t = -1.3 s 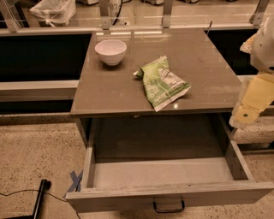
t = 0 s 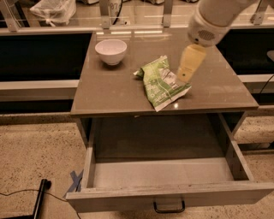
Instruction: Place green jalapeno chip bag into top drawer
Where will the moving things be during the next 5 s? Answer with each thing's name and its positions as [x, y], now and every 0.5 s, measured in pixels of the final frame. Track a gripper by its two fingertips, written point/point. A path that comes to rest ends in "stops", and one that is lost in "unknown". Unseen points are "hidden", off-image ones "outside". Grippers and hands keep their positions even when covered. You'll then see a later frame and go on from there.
green jalapeno chip bag: [161, 83] [161, 82] [161, 82] [161, 80] [162, 74] [163, 63] [160, 53] [160, 79] [162, 104] [163, 109] [164, 136]
robot gripper with yellow fingers: [180, 83]/[179, 74] [172, 85]/[173, 74] [165, 86]/[166, 74] [161, 85]/[163, 72] [163, 78]/[165, 66] [165, 67]/[169, 55] [166, 57]/[172, 42] [167, 83]/[171, 67] [171, 107]/[174, 90] [171, 113]/[174, 96] [173, 139]/[174, 124]

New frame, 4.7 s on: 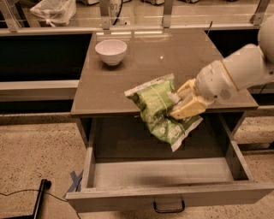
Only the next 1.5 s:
green jalapeno chip bag: [164, 111] [165, 141] [167, 155] [163, 159]
robot gripper with yellow fingers: [171, 115]/[174, 98] [173, 144]/[174, 129] [175, 157]/[175, 143] [173, 160]/[170, 143]

